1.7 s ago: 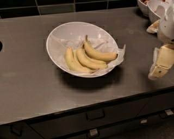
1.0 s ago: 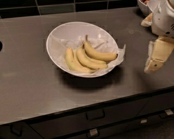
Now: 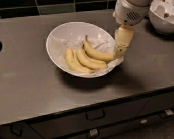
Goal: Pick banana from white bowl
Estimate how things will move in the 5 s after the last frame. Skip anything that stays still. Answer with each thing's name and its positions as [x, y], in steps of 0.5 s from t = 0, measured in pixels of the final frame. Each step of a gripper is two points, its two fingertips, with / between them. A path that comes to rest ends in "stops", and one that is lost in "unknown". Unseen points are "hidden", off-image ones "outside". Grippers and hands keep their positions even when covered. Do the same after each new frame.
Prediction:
robot gripper: [117, 57]/[114, 15] [116, 55]/[113, 19] [113, 52]/[111, 25] [109, 51]/[108, 31] [105, 55]/[104, 35] [105, 59]/[104, 39] [104, 61]/[104, 41] [104, 62]/[105, 43] [105, 63]/[106, 45] [104, 63]/[105, 45] [103, 64]/[104, 46]

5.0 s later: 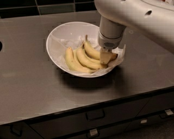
robot gripper: [103, 64]/[104, 46] [103, 63]/[104, 46] [103, 63]/[104, 46] [102, 63]/[104, 47] [102, 63]/[104, 48] [103, 64]/[104, 50] [103, 64]/[104, 51] [103, 64]/[105, 52] [104, 63]/[105, 53] [104, 63]/[105, 53] [106, 61]/[106, 51]

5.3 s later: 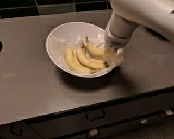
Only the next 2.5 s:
yellow banana: [100, 51] [105, 51] [108, 48] [107, 43] [107, 41] [107, 40]
robot gripper: [107, 59]/[107, 49] [108, 57]/[109, 45] [109, 53]/[111, 40] [109, 49]/[110, 35] [111, 46]/[110, 32] [112, 44]/[110, 31]

